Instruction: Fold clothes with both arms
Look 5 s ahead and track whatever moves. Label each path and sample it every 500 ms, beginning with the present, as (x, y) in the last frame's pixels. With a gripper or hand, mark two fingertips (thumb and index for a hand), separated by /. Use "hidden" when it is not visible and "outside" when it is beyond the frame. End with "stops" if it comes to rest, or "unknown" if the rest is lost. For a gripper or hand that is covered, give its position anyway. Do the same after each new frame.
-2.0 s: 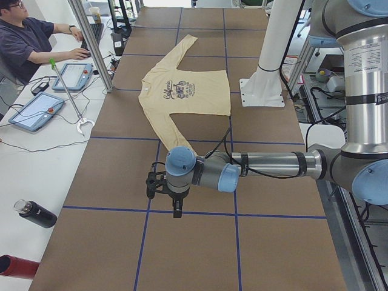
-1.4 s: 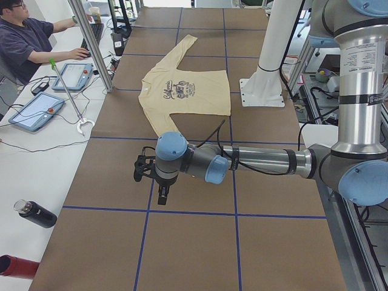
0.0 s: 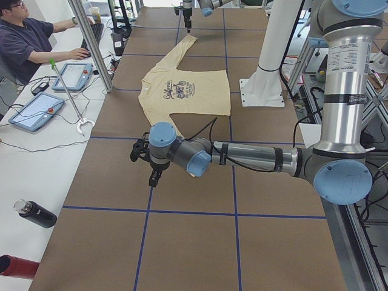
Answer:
robot's right gripper: (189, 32)/(186, 28) (190, 36)/(187, 31) (192, 36)/(189, 31) (193, 38)/(190, 33) (193, 39)/(190, 34) (193, 39)/(191, 35) (191, 39)/(190, 36) (190, 37)/(189, 35) stops

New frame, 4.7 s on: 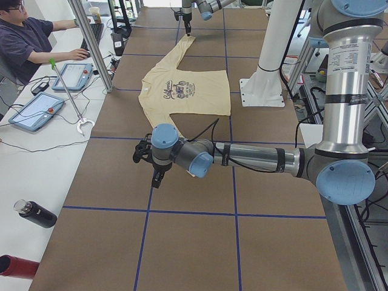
plastic drink cup: (95, 15) (95, 15) (95, 15) (95, 15) (95, 15) (95, 15) (95, 15) (95, 15) (95, 15) (94, 15) (81, 19)
hand on the left: (87, 22)/(90, 21) (87, 22)/(90, 21) (87, 22)/(90, 21) (87, 22)/(90, 21) (87, 22)/(90, 21) (87, 22)/(90, 21) (87, 22)/(90, 21) (88, 21)/(92, 19) (91, 19)/(95, 16) (92, 18)/(96, 14) (78, 23)/(84, 18)
robot's right gripper: (189, 36)/(187, 34) (189, 37)/(188, 34) (190, 37)/(188, 34) (189, 36)/(189, 36) (188, 35)/(188, 35) (185, 30)/(185, 30) (177, 39)/(177, 39) (164, 46)/(164, 46) (160, 58)/(160, 58) (159, 71)/(160, 71) (162, 83)/(162, 83)

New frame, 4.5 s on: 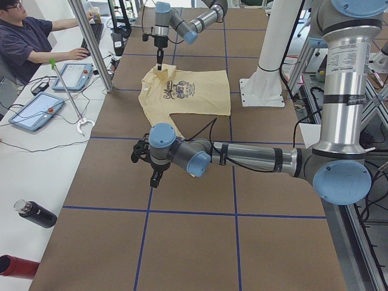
plastic drink cup: (95, 15) (82, 19) (70, 23) (58, 27) (47, 31) (41, 33) (41, 33) (42, 33) (44, 32) (58, 27) (79, 20)
hand on the left: (93, 18)/(97, 14) (79, 22)/(85, 18) (66, 27)/(73, 22) (55, 27)/(61, 27) (45, 28)/(48, 32) (40, 28)/(42, 34) (40, 28)/(42, 34) (41, 28)/(43, 33) (43, 27)/(45, 33) (57, 24)/(60, 28) (77, 19)/(82, 19)
robot's left gripper: (156, 184)/(164, 166) (156, 185)/(164, 167) (156, 185)/(163, 167) (155, 186)/(162, 167) (152, 182)/(159, 164) (154, 169)/(158, 151) (178, 169)/(178, 153) (192, 171)/(190, 156) (196, 177)/(193, 162) (198, 177)/(195, 164) (197, 176)/(196, 166)
robot's right gripper: (160, 70)/(160, 70) (161, 82)/(162, 82) (164, 88)/(164, 88) (164, 90)/(164, 90) (160, 89)/(164, 85) (164, 77)/(169, 72) (173, 56)/(176, 49) (178, 46)/(179, 39) stops

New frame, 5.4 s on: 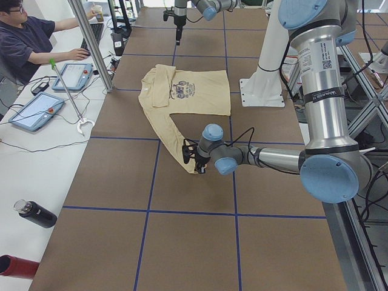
yellow long-sleeve shirt: (179, 102) (179, 102) (180, 100) (180, 98) (180, 96) (181, 94) (182, 92) stops
plastic drink cup: (98, 13) (98, 13) (95, 11) (91, 9) (86, 9) (80, 13) (73, 17) (69, 19) stops
hand on the left: (95, 15)/(101, 12) (96, 15)/(101, 12) (92, 14)/(97, 11) (88, 12)/(93, 9) (83, 13)/(88, 10) (76, 18)/(83, 14) (70, 23)/(78, 19) (65, 26)/(75, 22) stops
robot's left gripper: (196, 171)/(196, 168) (196, 159)/(196, 159) (188, 133)/(188, 133) (164, 98)/(164, 98) (162, 56)/(162, 56) (165, 48)/(165, 48) (165, 64)/(165, 64) (181, 64)/(181, 64) (189, 62)/(189, 61) (181, 62)/(181, 62) (174, 65)/(174, 65)
robot's right gripper: (178, 45)/(180, 39) (179, 45)/(180, 39) (183, 42)/(184, 36) (187, 40)/(187, 33) stops

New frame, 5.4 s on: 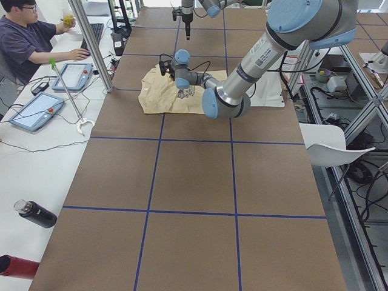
plastic drink cup: (69, 19) (68, 19) (68, 19) (68, 19) (68, 19) (68, 19) (69, 19) (70, 19) (73, 17) (80, 14) (92, 12)
hand on the left: (65, 26)/(75, 22) (65, 26)/(74, 22) (64, 26)/(74, 22) (64, 26)/(74, 22) (64, 26)/(74, 22) (64, 26)/(74, 22) (65, 26)/(75, 22) (66, 25)/(76, 21) (70, 23)/(78, 19) (78, 19)/(84, 16) (89, 16)/(95, 12)
robot's left gripper: (171, 75)/(171, 74) (171, 81)/(168, 70) (177, 84)/(174, 70) (190, 95)/(188, 82) (200, 99)/(198, 86) (201, 99)/(200, 85) stops
robot's right gripper: (188, 40)/(188, 32) (188, 40)/(188, 33) (190, 47)/(190, 40) (203, 63)/(204, 57) (216, 73)/(217, 67) (219, 74)/(220, 67) (223, 76)/(224, 69) (224, 76)/(224, 70) (224, 75)/(224, 71) (223, 72)/(223, 72) (223, 71)/(223, 71)

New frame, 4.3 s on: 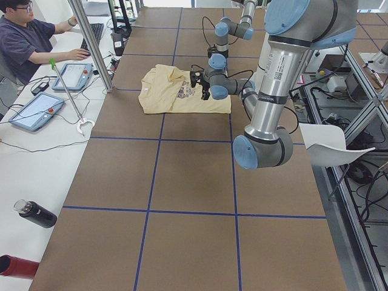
plastic drink cup: (76, 15) (88, 13) (96, 11) (97, 13) stops
hand on the left: (74, 20)/(81, 17) (85, 17)/(91, 13) (93, 15)/(99, 11) (94, 16)/(100, 13) (96, 16)/(101, 15) (94, 14)/(97, 10) (90, 12)/(91, 7) (85, 10)/(84, 4) (85, 14)/(86, 10) (85, 18)/(87, 16) (84, 22)/(88, 21)
robot's left gripper: (202, 99)/(200, 85) (202, 99)/(201, 86) (212, 105)/(210, 93) (222, 111)/(219, 101) (227, 113)/(225, 104) (234, 113)/(232, 106) (232, 114)/(230, 107) (229, 113)/(228, 106) (230, 114)/(228, 107) (230, 115)/(228, 109) (229, 110)/(229, 110)

